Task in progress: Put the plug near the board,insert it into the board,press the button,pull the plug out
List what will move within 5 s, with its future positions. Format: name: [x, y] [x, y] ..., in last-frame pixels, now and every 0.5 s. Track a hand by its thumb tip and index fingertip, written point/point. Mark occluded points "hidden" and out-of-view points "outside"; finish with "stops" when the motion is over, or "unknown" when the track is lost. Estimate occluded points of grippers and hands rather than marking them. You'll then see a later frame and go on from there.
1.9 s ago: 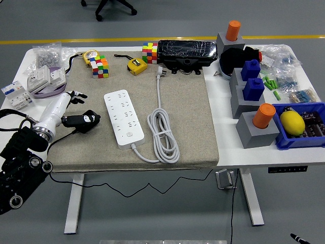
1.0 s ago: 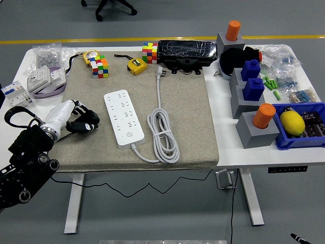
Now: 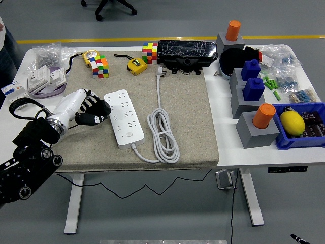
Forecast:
black power adapter plug: [99, 111] [104, 113] [103, 116] [104, 117] [104, 119] stops
left robot hand: [106, 117]/[99, 100] [112, 120]/[107, 102] [111, 122]/[106, 104] [111, 124]/[106, 105] [111, 126]/[106, 106] [112, 127]/[107, 107] [115, 125]/[109, 106] [119, 118]/[110, 97] [118, 119]/[108, 97] [117, 130]/[108, 111] [122, 128]/[114, 109]
human hand on the right: outside outside [4, 26]/[25, 37] [22, 40]/[37, 52] [78, 71]/[89, 82] [102, 85]/[115, 94] stops
human hand on the left: outside outside [25, 4]/[34, 16] outside outside outside outside outside outside [7, 3]/[10, 6] outside

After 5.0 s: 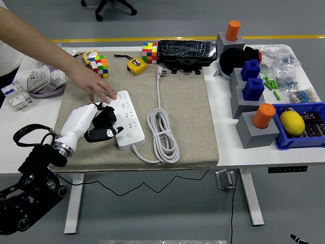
left robot hand: [122, 128]/[114, 109] [128, 125]/[119, 106] [117, 130]/[108, 111] [120, 130]/[110, 110] [125, 129]/[116, 110] [130, 127]/[122, 108] [136, 126]/[129, 107] [145, 138]/[138, 119] [142, 154]/[137, 129] [137, 160]/[132, 134] [137, 157]/[132, 133]
human hand on the right: [104, 86]/[117, 95] [104, 86]/[117, 95] [104, 86]/[117, 95] [104, 86]/[117, 95] [104, 86]/[117, 95] [104, 86]/[117, 95] [104, 85]/[117, 95] outside outside outside [90, 46]/[103, 53]
human hand on the left: outside outside outside outside outside outside [41, 14]/[49, 17] [38, 7]/[51, 9] outside outside outside

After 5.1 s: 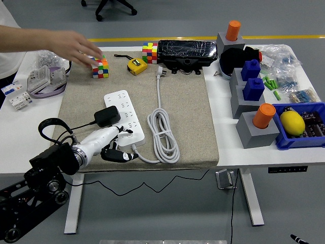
left robot hand: [138, 156]/[132, 132] [142, 117]/[135, 106] [141, 125]/[135, 115] [140, 146]/[134, 131] [136, 152]/[130, 136] [135, 151]/[129, 134] [133, 146]/[128, 129] [127, 112]/[119, 98] [118, 120]/[109, 99] [117, 121]/[109, 106] [116, 118]/[108, 103]
human hand on the right: [90, 46]/[103, 53] [103, 83]/[116, 91] stops
human hand on the left: outside outside outside outside outside [32, 2]/[36, 3] [13, 16]/[17, 20] outside outside outside outside

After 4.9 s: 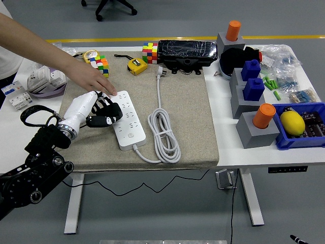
black power adapter plug: [110, 113] [93, 114] [91, 123] stops
left robot hand: [119, 117]/[111, 103] [103, 118]/[94, 103] [101, 127]/[92, 112] [96, 107]/[85, 91] [83, 86]/[72, 75] [81, 88]/[72, 80] [79, 87]/[71, 79] [78, 89]/[70, 82] [76, 91]/[69, 85] stops
human hand on the right: [104, 83]/[117, 92] [99, 76]/[111, 85] outside outside outside outside outside outside outside outside outside

